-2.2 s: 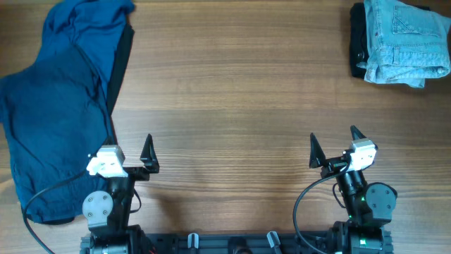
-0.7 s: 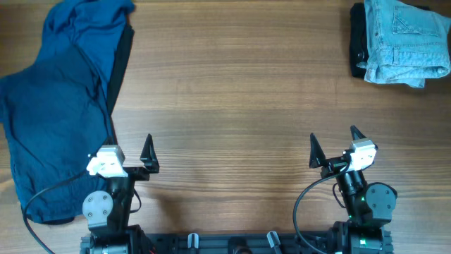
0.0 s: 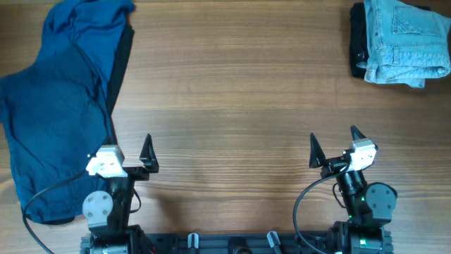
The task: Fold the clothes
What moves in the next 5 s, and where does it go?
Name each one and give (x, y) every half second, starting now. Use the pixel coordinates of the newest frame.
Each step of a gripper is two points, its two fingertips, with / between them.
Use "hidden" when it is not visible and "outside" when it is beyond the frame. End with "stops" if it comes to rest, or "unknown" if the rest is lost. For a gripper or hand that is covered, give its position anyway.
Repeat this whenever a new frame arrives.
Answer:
robot's left gripper: (111, 137)/(148, 136) (107, 138)/(145, 135) (107, 138)/(145, 135) (107, 138)/(145, 135) (107, 138)/(144, 135) (107, 138)/(144, 135) (131, 125)/(169, 143) (115, 93)/(145, 85) (91, 174)/(102, 136) (96, 199)/(90, 161) (91, 206)/(80, 173)

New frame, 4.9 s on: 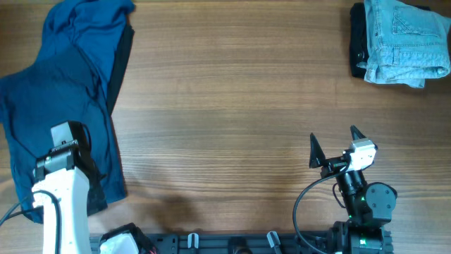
dark blue shorts: (62, 127) (62, 127) (62, 127) (62, 127) (62, 127) (59, 121) (71, 109) (94, 97) (118, 84) (148, 81) (182, 85)
robot's left gripper: (91, 209)/(79, 175) (98, 212)/(89, 180) (99, 207)/(93, 175) (102, 211)/(97, 179) (99, 199)/(97, 188) (86, 162)/(86, 162) (92, 127)/(92, 126) (89, 88)/(89, 88) (155, 52)/(155, 52) (212, 60)/(214, 58) (235, 59)/(246, 51)

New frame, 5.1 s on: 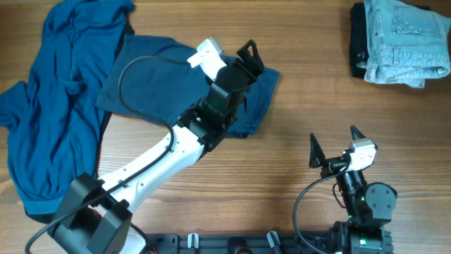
dark blue shorts: (189, 86) (189, 86) (189, 86) (189, 86) (189, 86) (189, 86) (189, 86) (207, 87) (237, 90) (242, 92) (242, 93)
robot's left gripper: (229, 58)/(253, 43) (153, 79)/(189, 63) (151, 108)/(186, 94) (154, 107)/(188, 94) (135, 119)/(168, 102) (139, 117)/(171, 100) (141, 118)/(173, 101) (142, 118)/(174, 101) (152, 93)/(182, 77) (163, 89)/(189, 78) (159, 93)/(186, 84)
robot's right gripper: (313, 135)/(350, 127) (313, 135)/(350, 127) (314, 132)/(331, 128) (314, 100)/(335, 95) (257, 87)/(279, 91) (257, 102)/(278, 114) (239, 103)/(259, 117) (266, 113)/(266, 113) (310, 120)/(310, 120) stops

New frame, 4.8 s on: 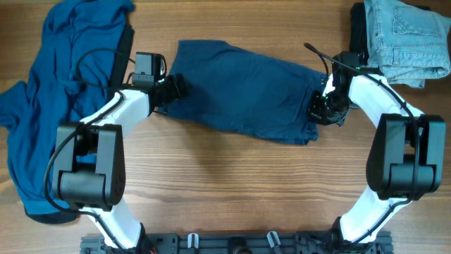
dark blue shorts: (242, 92) (242, 94) (241, 99) (240, 101) (240, 101) (240, 101) (240, 101) (240, 101) (231, 100) (240, 104) (228, 106)
robot's left gripper: (156, 93)/(183, 83) (173, 94)/(184, 91) (182, 115)/(182, 115) (158, 118)/(187, 105) (154, 106)/(182, 93) (156, 109)/(183, 97) (161, 110)/(186, 98) (172, 107)/(178, 104) (165, 91)/(165, 91) (185, 96)/(190, 95) (139, 107)/(168, 90)
robot's right gripper: (310, 121)/(311, 121) (309, 120)/(309, 120) (308, 108)/(308, 109) (298, 93)/(325, 104) (296, 104)/(323, 113) (295, 102)/(322, 114) (293, 102)/(319, 114) (287, 103)/(314, 113) stops

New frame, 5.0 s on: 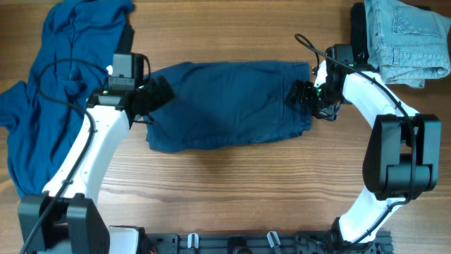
dark blue shorts: (228, 106) (227, 106) (228, 107) (264, 108) (202, 117) (267, 99) (266, 98) (260, 101) (251, 104) (242, 107) (242, 107)
robot's left gripper: (139, 107)/(168, 90) (135, 99)/(164, 80) (135, 103)/(164, 84) (135, 104)/(164, 85) (134, 104)/(164, 85) (132, 108)/(162, 89) (132, 108)/(162, 89) (132, 109)/(162, 90) (132, 109)/(162, 90) (132, 109)/(162, 90) (139, 107)/(164, 91)
robot's right gripper: (287, 103)/(313, 114) (275, 102)/(300, 111) (301, 118)/(302, 118) (335, 97)/(336, 97) (252, 93)/(253, 93) (331, 85)/(332, 85) (315, 80)/(316, 80) (261, 88)/(261, 88) (242, 94)/(242, 94) (218, 103)/(234, 106) (258, 96)/(266, 98)

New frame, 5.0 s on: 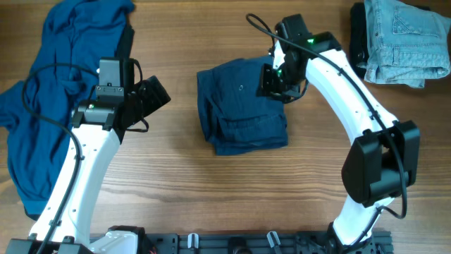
robot's left gripper: (139, 107)/(164, 91) (223, 100)/(225, 100) (233, 114)/(236, 112) (210, 127)/(213, 125) (206, 102)/(213, 99) (239, 128)/(245, 125) (234, 135)/(242, 132) (227, 129)/(245, 124) (205, 121)/(236, 115) (183, 120)/(214, 110) (183, 121)/(214, 111)
robot's right gripper: (258, 96)/(266, 98) (257, 117)/(257, 117) (265, 120)/(267, 120) (264, 132)/(270, 133) (266, 106)/(275, 108) (261, 71)/(270, 73) (258, 84)/(263, 86) (267, 65)/(289, 74) (283, 102)/(313, 107) (269, 118)/(294, 121) (262, 121)/(265, 121)

